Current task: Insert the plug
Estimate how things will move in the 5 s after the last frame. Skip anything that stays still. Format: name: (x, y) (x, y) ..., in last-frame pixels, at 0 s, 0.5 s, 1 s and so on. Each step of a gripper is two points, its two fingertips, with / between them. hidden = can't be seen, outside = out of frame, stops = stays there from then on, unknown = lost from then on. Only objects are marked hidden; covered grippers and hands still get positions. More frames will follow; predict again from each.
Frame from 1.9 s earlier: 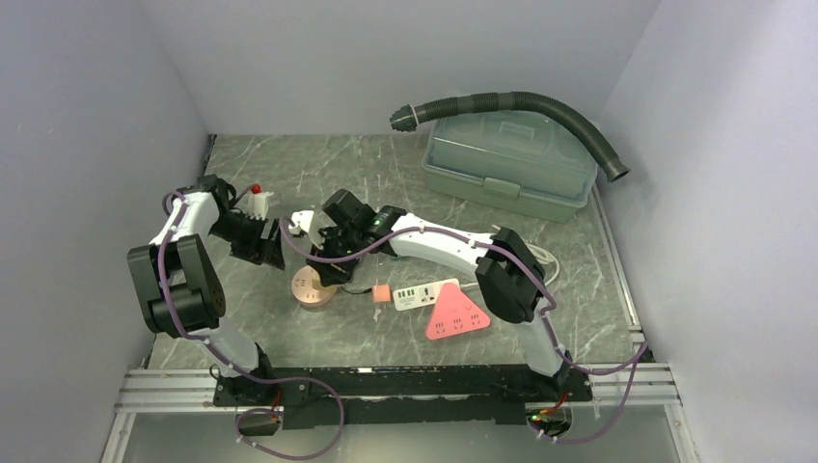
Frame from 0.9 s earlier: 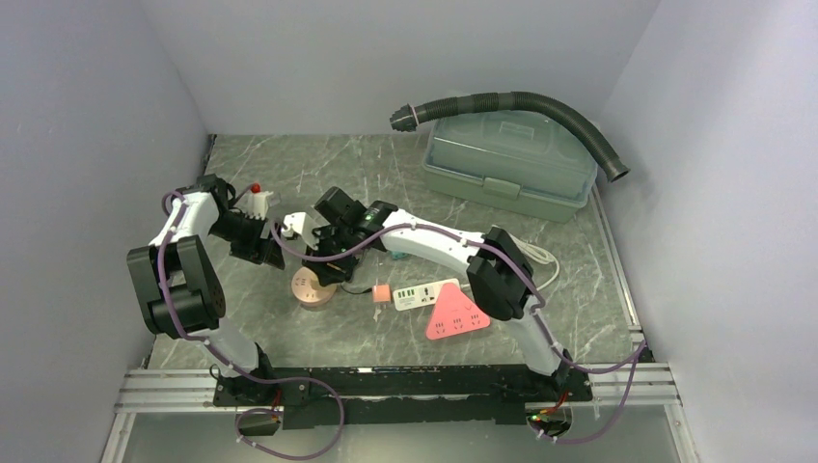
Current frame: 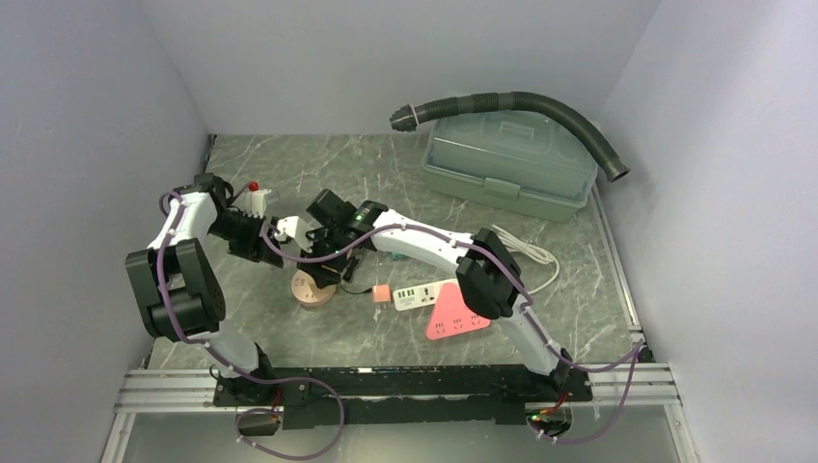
robot's left gripper: (261, 260)/(283, 264) (261, 260)/(283, 264) (261, 260)/(283, 264) (260, 260)/(282, 265) (262, 263)/(283, 268) (257, 256)/(280, 261) (271, 260)/(286, 263) (283, 278)/(295, 281) (281, 285)/(293, 289) (266, 258)/(286, 266) (263, 245)/(285, 254)
robot's right gripper: (320, 286)/(322, 267) (321, 287)/(323, 268) (319, 289)/(322, 270) (318, 288)/(321, 269) (329, 293)/(333, 263) (359, 256)/(376, 227) (390, 237)/(413, 221) (377, 284)/(400, 265) (369, 299)/(388, 281) (365, 309)/(379, 295) (362, 290)/(375, 275)

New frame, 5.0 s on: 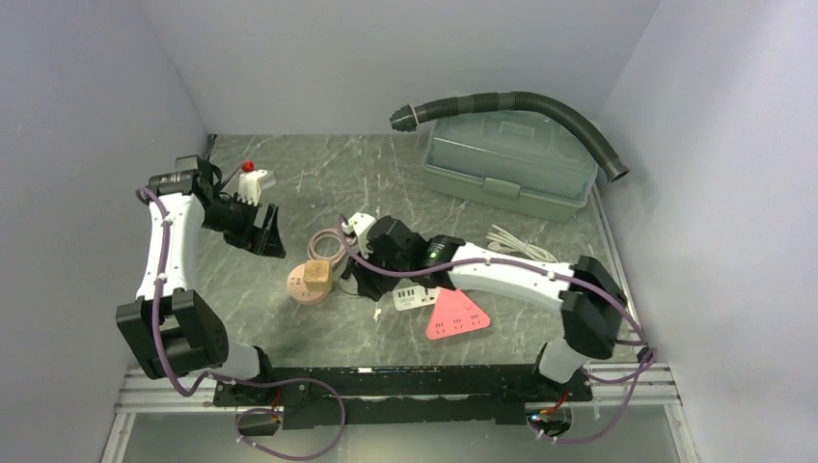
pink plug: hidden hidden hidden hidden hidden (309, 246) (314, 238) (317, 238) (323, 240) (335, 250) (333, 255)
robot's left gripper: (263, 244)/(285, 253) (284, 225)/(302, 229) (303, 236)/(312, 238) (311, 242)/(314, 243) (306, 249)/(309, 253) (308, 234)/(310, 243) (315, 230)/(316, 239) (316, 232)/(316, 241) (313, 224)/(317, 261) (301, 222)/(304, 275) (296, 204)/(300, 241)
robot's right gripper: (362, 290)/(375, 274) (329, 262)/(341, 240) (299, 252)/(311, 229) (297, 260)/(314, 227) (325, 265)/(337, 226) (321, 280)/(323, 249) (317, 257)/(319, 231) (319, 246)/(319, 234) (326, 249)/(325, 242) (344, 257)/(340, 251) (343, 263)/(339, 258)

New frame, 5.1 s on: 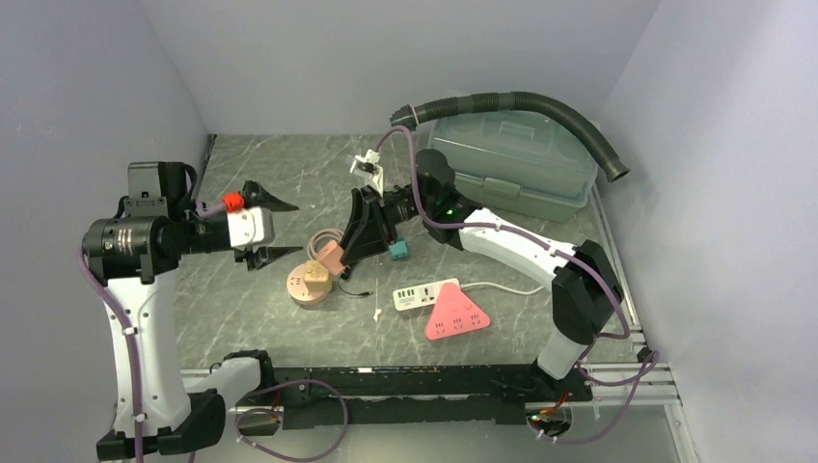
pink plug: (332, 256) (324, 248) (318, 250) (311, 252) (301, 253) (289, 254) (276, 258) (270, 259) (272, 259) (276, 257) (294, 259)
robot's left gripper: (298, 209)/(304, 246) (308, 233)/(315, 257) (305, 245)/(312, 263) (306, 249)/(312, 263) (307, 255)/(310, 261) (280, 253)/(287, 256) (269, 259)/(278, 260) (264, 257)/(273, 257) (264, 256)/(273, 255) (268, 256)/(276, 255) (301, 259)/(309, 260)
robot's right gripper: (340, 259)/(336, 254) (332, 252)/(331, 245) (322, 256)/(320, 249) (317, 258)/(315, 251) (317, 265)/(314, 239) (338, 244)/(354, 219) (319, 269)/(324, 234) (313, 295)/(312, 260) (321, 292)/(323, 269) (325, 289)/(331, 268) (332, 298)/(346, 268)

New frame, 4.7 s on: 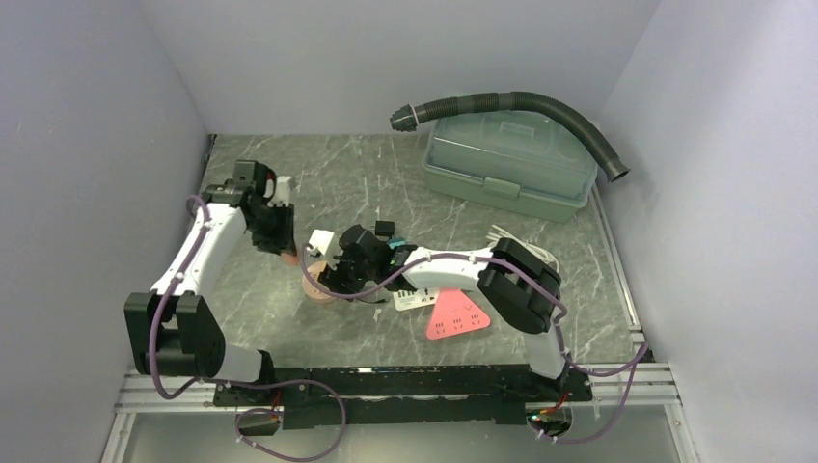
pink plug: (289, 256) (300, 263) (310, 268) (310, 266) (310, 264) (311, 261) (319, 254) stops
robot's left gripper: (286, 252)/(295, 252) (305, 259)/(313, 260) (304, 264)/(312, 265) (305, 261)/(313, 263) (302, 259)/(310, 261) (304, 255)/(312, 257) (311, 246)/(318, 249) stops
robot's right gripper: (332, 291)/(341, 271) (339, 305)/(355, 274) (337, 273)/(358, 245) (334, 280)/(351, 251) (325, 299)/(339, 267) (331, 283)/(343, 262) (334, 279)/(350, 256) stops

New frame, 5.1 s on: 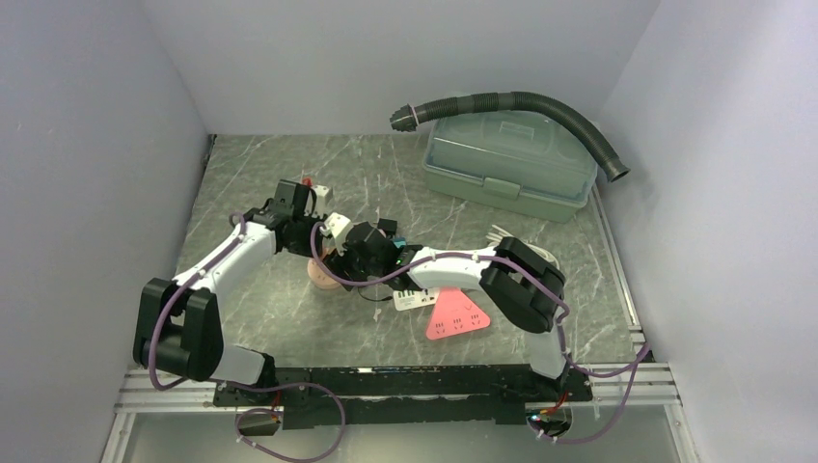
pink plug: (322, 253) (322, 250) (324, 248) (326, 245) (328, 242) (332, 239) (335, 239) hidden hidden hidden hidden
round pink socket: (329, 270) (327, 267) (327, 265) (329, 261) (331, 259) (333, 255) (336, 252) (337, 252) stops
robot's left gripper: (312, 251)/(320, 253) (312, 250)/(320, 252) (309, 248)/(317, 250) (313, 244)/(320, 247) (314, 243)/(322, 246) (315, 241)/(323, 244) (320, 238)/(327, 242) stops
robot's right gripper: (335, 275)/(350, 258) (334, 273)/(349, 256) (334, 271)/(350, 255) (335, 267)/(352, 251) (336, 265)/(353, 250) (337, 263)/(353, 248) (340, 266)/(356, 249) (334, 269)/(355, 242) (341, 241)/(360, 222) (342, 248)/(355, 234) (343, 246)/(354, 235)

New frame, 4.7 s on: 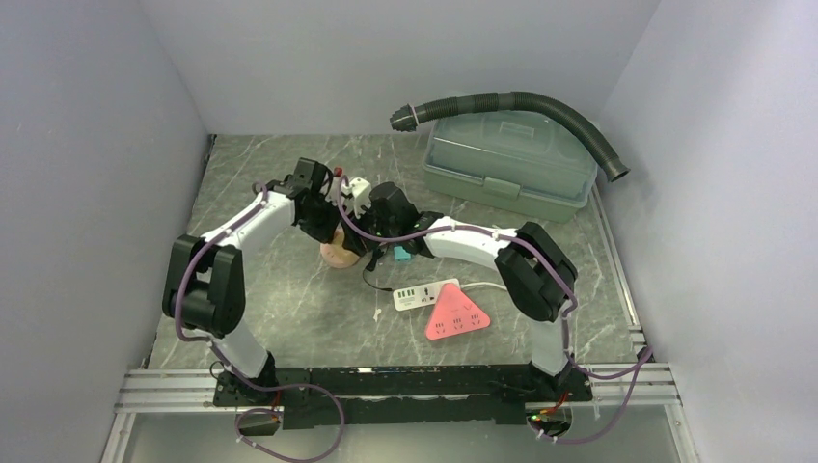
robot's left gripper: (325, 237)/(331, 242) (325, 238)/(331, 242) (326, 237)/(333, 242) (315, 233)/(340, 249) (298, 205)/(327, 215) (288, 212)/(315, 218) (291, 233)/(312, 237) (295, 239)/(314, 244) (304, 241)/(322, 247) (311, 236)/(329, 243) (316, 236)/(333, 243)

